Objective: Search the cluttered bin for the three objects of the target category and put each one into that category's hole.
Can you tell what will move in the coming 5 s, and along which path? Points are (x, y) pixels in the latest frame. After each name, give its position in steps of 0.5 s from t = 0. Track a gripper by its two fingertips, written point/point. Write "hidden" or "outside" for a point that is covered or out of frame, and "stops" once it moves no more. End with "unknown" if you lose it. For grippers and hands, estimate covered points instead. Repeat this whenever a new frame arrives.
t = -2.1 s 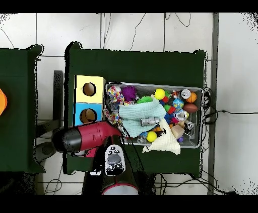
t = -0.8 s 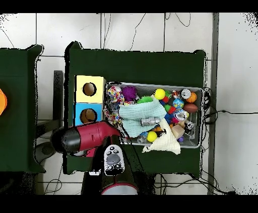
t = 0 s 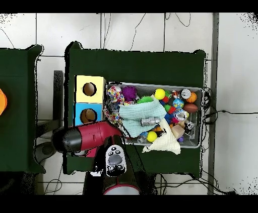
gripper: (90, 139)/(91, 139) (90, 139)/(91, 139) (90, 139)/(91, 139) (89, 138)/(90, 138) (89, 130)/(89, 130) (85, 129)/(93, 129) (84, 129)/(93, 129) (84, 129)/(93, 129) (87, 121)/(95, 122) (91, 115)/(91, 115) (92, 107)/(92, 107)

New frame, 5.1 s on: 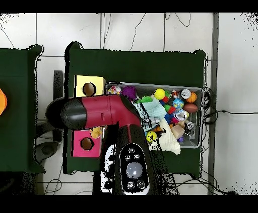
gripper: (94, 105)/(94, 105) (107, 99)/(107, 99) (121, 102)/(121, 102) (122, 107)/(122, 107) (122, 112)/(122, 112) (123, 112)/(123, 112) (118, 113)/(118, 113) (108, 114)/(108, 114) (109, 115)/(109, 115) (128, 109)/(128, 109) (148, 94)/(148, 94)

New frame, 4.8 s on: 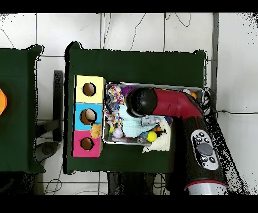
gripper: (140, 100)/(140, 100) (154, 87)/(154, 87) (156, 83)/(156, 83) (164, 82)/(164, 82) (170, 83)/(178, 84) (171, 84)/(180, 84) (172, 85)/(181, 85) (172, 87)/(180, 88) (172, 90)/(179, 91) (173, 90)/(181, 90) (174, 90)/(181, 90)

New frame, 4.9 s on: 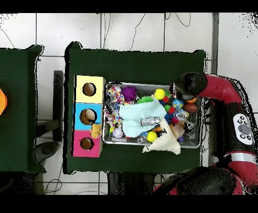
gripper: (174, 90)/(181, 90) (174, 90)/(182, 90) (174, 90)/(182, 90) (174, 91)/(181, 90) (178, 91)/(178, 91) (177, 91)/(177, 91) (177, 91)/(177, 91) (179, 90)/(179, 90) (183, 88)/(183, 88) (183, 88)/(183, 88) (180, 90)/(182, 90)

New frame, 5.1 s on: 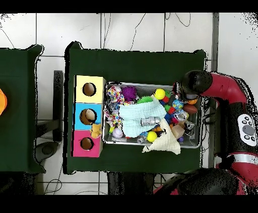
gripper: (177, 91)/(184, 90) (178, 91)/(185, 90) (176, 91)/(184, 91) (173, 93)/(180, 93) (173, 92)/(180, 92) (173, 92)/(180, 92) (176, 93)/(176, 93) (176, 93)/(176, 93) (176, 93)/(176, 93) (179, 90)/(179, 90) (178, 89)/(178, 89)

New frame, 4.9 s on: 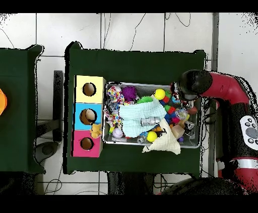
gripper: (179, 89)/(179, 89) (172, 91)/(172, 91) (159, 92)/(159, 92) (146, 98)/(146, 98) (136, 103)/(136, 103) (127, 108)/(127, 108) (116, 114)/(116, 114) (110, 116)/(110, 116) (109, 116)/(109, 116) (108, 116)/(108, 116) (106, 116)/(106, 116)

